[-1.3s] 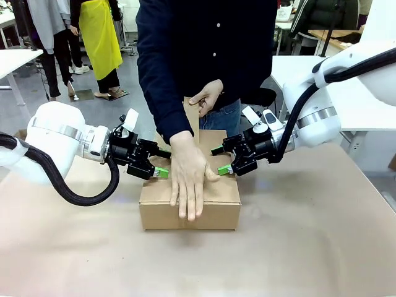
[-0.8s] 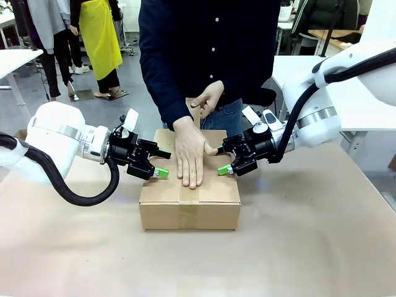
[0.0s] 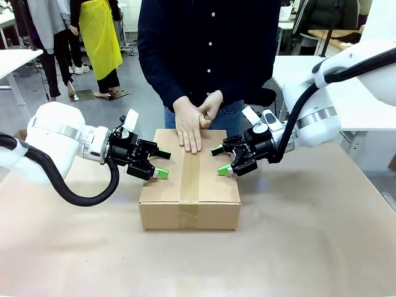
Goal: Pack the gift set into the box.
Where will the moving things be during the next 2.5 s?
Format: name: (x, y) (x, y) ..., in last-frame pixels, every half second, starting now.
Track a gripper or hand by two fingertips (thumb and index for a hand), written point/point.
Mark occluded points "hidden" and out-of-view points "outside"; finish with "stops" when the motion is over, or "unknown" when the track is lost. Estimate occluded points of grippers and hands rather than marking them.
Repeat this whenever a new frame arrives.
hand on the left: (210, 123)/(199, 150) (206, 118)/(198, 140) (202, 113)/(198, 130) (198, 108)/(197, 120) outside outside
hand on the right: (197, 112)/(203, 126) (203, 118)/(210, 131) (210, 125)/(217, 137) (216, 131)/(223, 142) (219, 133)/(226, 144) (222, 135)/(229, 146)
robot's left gripper: (169, 176)/(172, 157) (169, 176)/(172, 156) (169, 175)/(172, 156) (169, 175)/(172, 156) (104, 142)/(113, 117) (79, 144)/(89, 118)
robot's right gripper: (212, 154)/(218, 171) (212, 154)/(218, 171) (212, 154)/(218, 171) (212, 152)/(218, 168) (270, 96)/(274, 114) (313, 111)/(313, 127)

